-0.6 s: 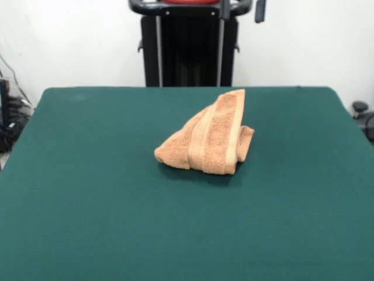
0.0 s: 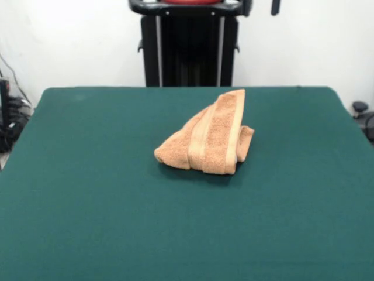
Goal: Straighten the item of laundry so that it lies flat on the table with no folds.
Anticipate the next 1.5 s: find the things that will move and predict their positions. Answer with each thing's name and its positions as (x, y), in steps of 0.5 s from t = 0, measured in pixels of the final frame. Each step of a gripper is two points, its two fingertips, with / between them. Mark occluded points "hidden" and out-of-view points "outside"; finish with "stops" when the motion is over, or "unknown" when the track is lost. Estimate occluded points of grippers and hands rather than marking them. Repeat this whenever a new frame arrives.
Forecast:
gripper: (274, 15)/(252, 16) (267, 20)/(245, 21) (271, 17)/(245, 15) (279, 8)/(257, 9)

